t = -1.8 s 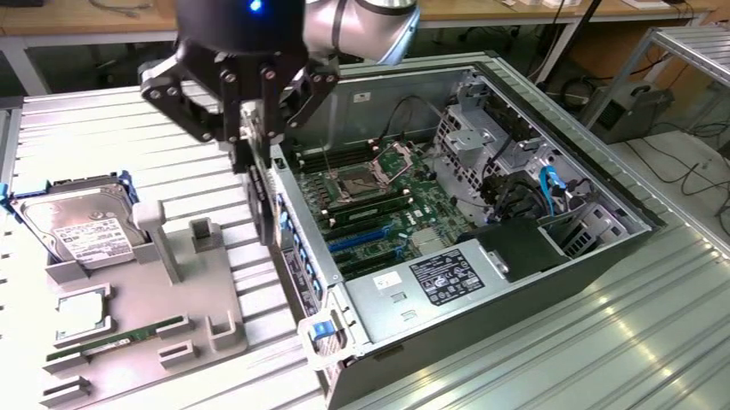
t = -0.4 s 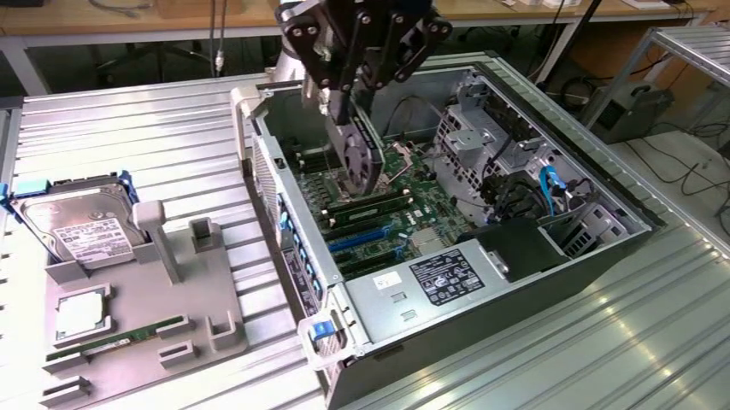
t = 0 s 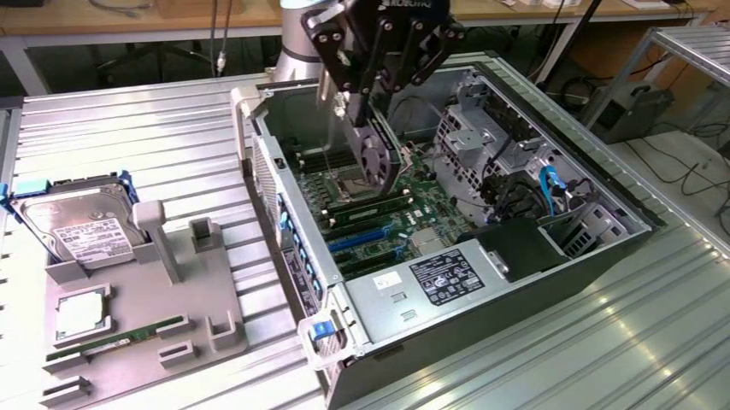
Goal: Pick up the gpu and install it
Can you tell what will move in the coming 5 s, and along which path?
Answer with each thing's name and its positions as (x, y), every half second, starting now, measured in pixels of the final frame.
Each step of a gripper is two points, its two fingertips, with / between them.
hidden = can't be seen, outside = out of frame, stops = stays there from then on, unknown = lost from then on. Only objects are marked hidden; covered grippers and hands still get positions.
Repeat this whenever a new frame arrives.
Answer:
graphics card with black fan: (368, 139) (386, 136) (400, 132) (412, 129) (415, 130) (419, 132) (419, 132) stops
gripper: (378, 119)/(362, 121) (395, 117)/(381, 119) (407, 114)/(394, 115) (420, 114)/(408, 115) (427, 118)/(415, 120) (428, 118)/(415, 120) (428, 118)/(415, 120) (428, 118)/(415, 120) (426, 118)/(415, 121) stops

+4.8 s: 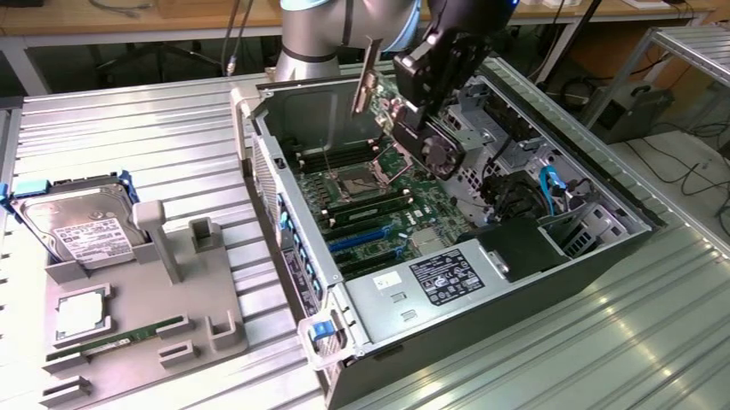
graphics card with black fan: (414, 130) (412, 132) (409, 135) (407, 137) (405, 140) (403, 145) (401, 150) (399, 155) (398, 160) (398, 164) (398, 169)
gripper: (424, 120)/(414, 125) (422, 122)/(414, 128) (420, 125)/(414, 131) (418, 129)/(413, 136) (416, 134)/(413, 141) (415, 138)/(412, 146) (413, 142)/(412, 151) (412, 147)/(412, 156) (410, 152)/(412, 161) (409, 156)/(412, 165) (408, 160)/(412, 170)

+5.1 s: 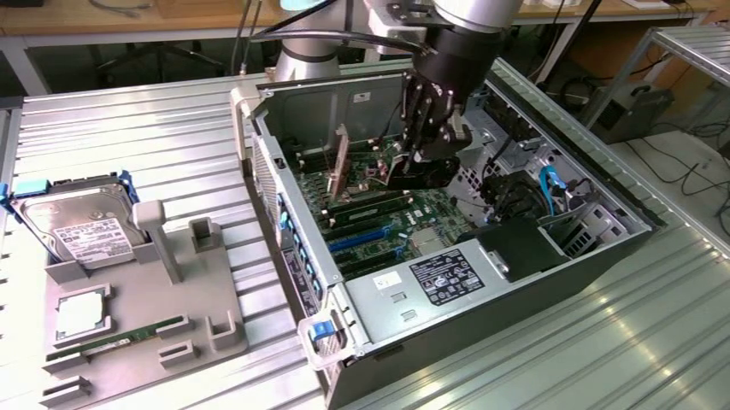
graphics card with black fan: (398, 170) (398, 175) (397, 180) (397, 185) (393, 189) (388, 192) (383, 196) (377, 198) (371, 201) (366, 204) (365, 206)
gripper: (408, 161)/(412, 170) (407, 164)/(413, 173) (406, 167)/(414, 176) (405, 172)/(413, 181) (402, 177)/(409, 185) (398, 182)/(405, 190) (390, 188)/(397, 197) (382, 192)/(388, 201) (378, 195)/(384, 204) (375, 198)/(381, 207) (375, 200)/(381, 209)

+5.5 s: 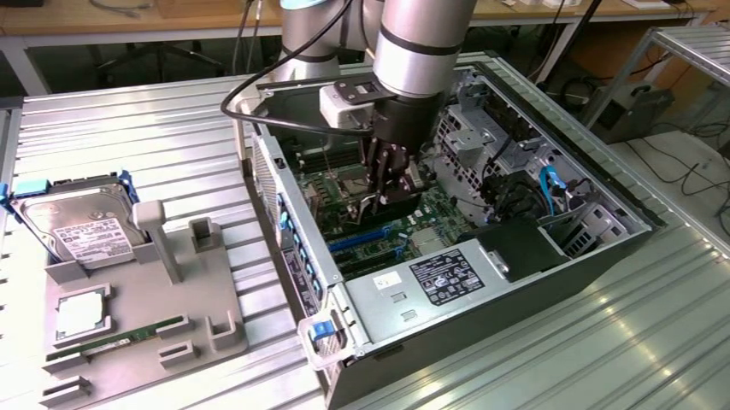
graphics card with black fan: (364, 207) (362, 210) (360, 213) (360, 214) (359, 215) (358, 218) stops
gripper: (374, 201)/(380, 210) (372, 203)/(378, 212) (368, 206)/(373, 215) (368, 207)/(373, 216) (367, 208)/(372, 217) stops

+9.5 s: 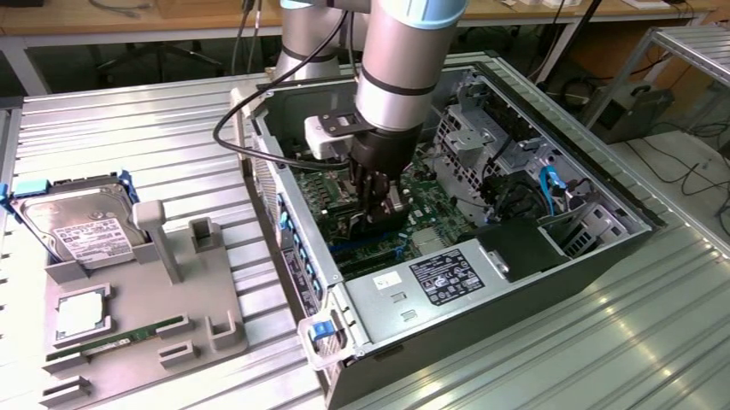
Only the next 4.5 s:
gripper: (361, 218)/(366, 227) (361, 218)/(366, 227) (361, 212)/(368, 225) (363, 204)/(370, 217) (362, 201)/(369, 213) (362, 204)/(363, 206) (360, 207)/(360, 208) (358, 211)/(359, 211) stops

